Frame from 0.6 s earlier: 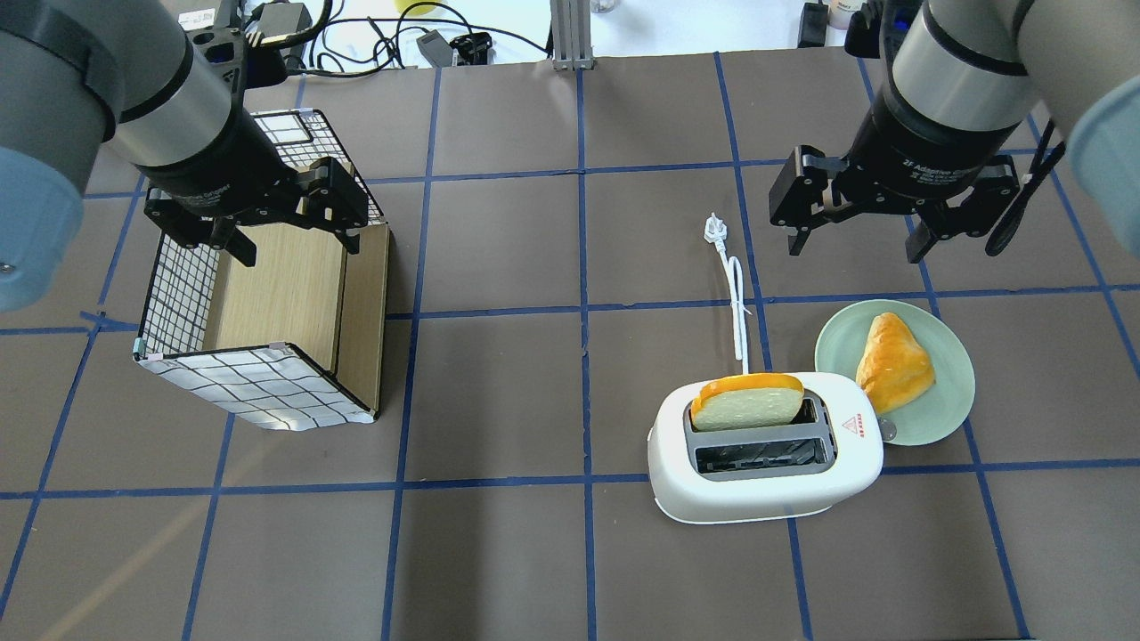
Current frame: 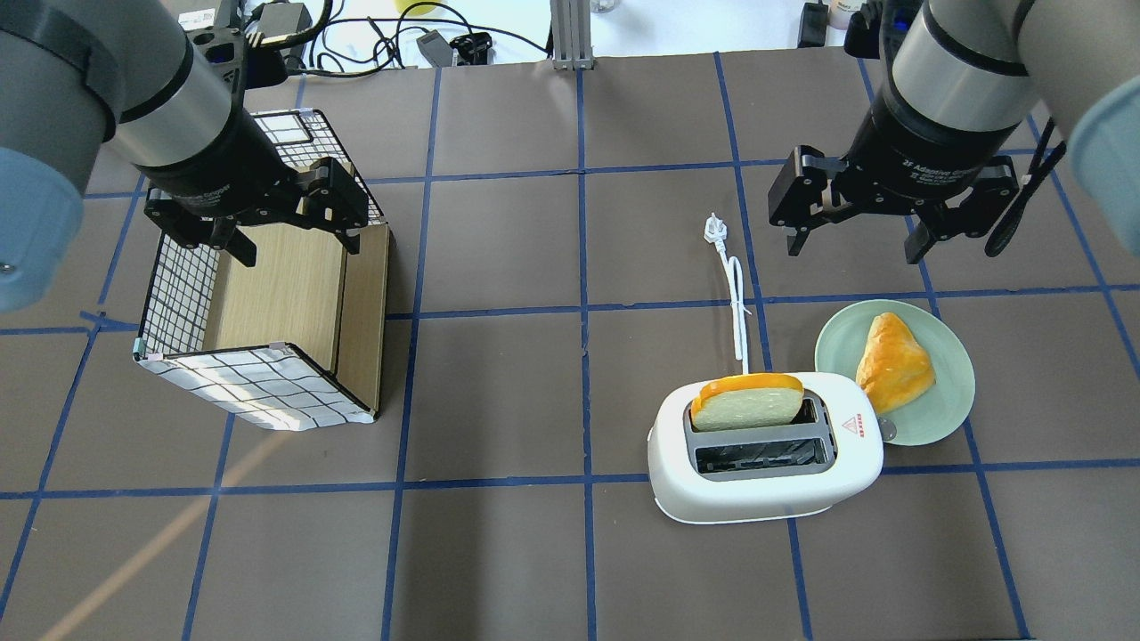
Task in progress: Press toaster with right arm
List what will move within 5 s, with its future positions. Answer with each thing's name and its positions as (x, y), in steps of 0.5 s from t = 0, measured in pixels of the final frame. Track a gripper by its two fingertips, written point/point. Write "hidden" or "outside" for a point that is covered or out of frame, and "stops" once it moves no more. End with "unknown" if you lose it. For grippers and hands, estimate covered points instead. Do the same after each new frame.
robot's right gripper: (798, 246)/(906, 253) (802, 238)/(912, 243) (800, 240)/(909, 245) (803, 235)/(911, 240) (835, 228)/(939, 231) (903, 250)/(955, 251) (962, 281)/(962, 281) (946, 335)/(946, 335) (930, 388)/(931, 388) (907, 416)/(907, 416) (896, 429)/(896, 429)

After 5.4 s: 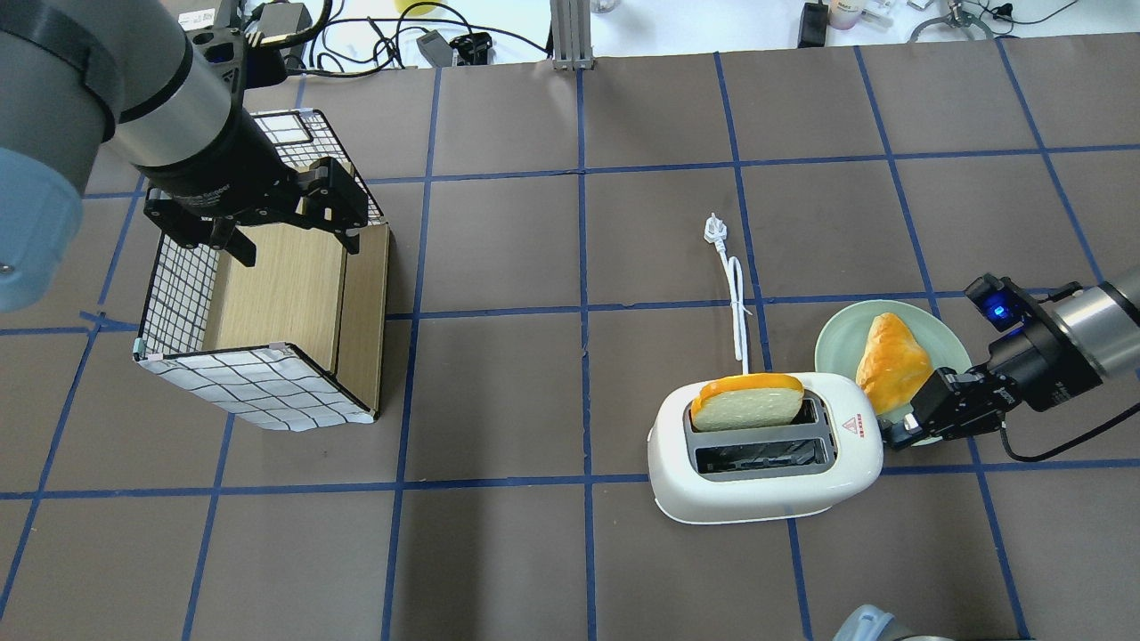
robot's right gripper: (889, 440)/(890, 440) (888, 441)/(888, 441) (887, 443)/(887, 443) (880, 447)/(880, 447) (890, 442)/(890, 442) (934, 413)/(935, 414) (989, 338)/(1015, 355) (1002, 236)/(1086, 274) (905, 195)/(1001, 219) (857, 184)/(956, 199) (799, 191)/(899, 194)

